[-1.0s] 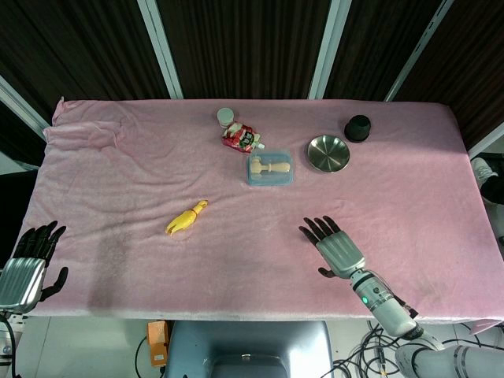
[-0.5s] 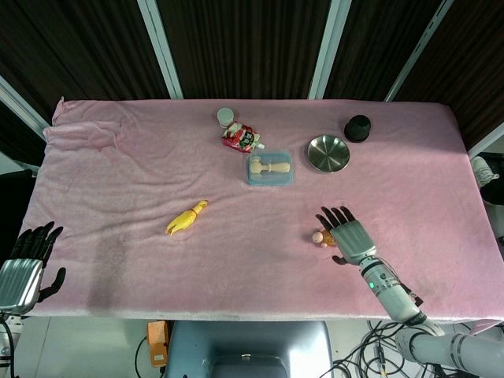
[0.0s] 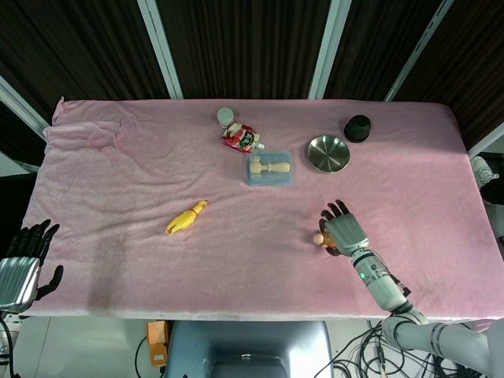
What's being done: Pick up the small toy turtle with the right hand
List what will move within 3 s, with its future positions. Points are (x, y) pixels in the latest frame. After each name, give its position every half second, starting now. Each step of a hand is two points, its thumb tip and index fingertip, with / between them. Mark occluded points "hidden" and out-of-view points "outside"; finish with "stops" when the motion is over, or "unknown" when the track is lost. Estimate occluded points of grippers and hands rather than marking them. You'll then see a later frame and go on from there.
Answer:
small orange toy turtle: (328, 239) (332, 240) (335, 240) (337, 240) (328, 226) stops
right robot hand: (328, 249)/(321, 226) (327, 250)/(324, 232) (328, 248)/(328, 235) (329, 248)/(328, 235) (336, 250)/(318, 207) (383, 262)/(380, 211) (402, 278)/(407, 226)

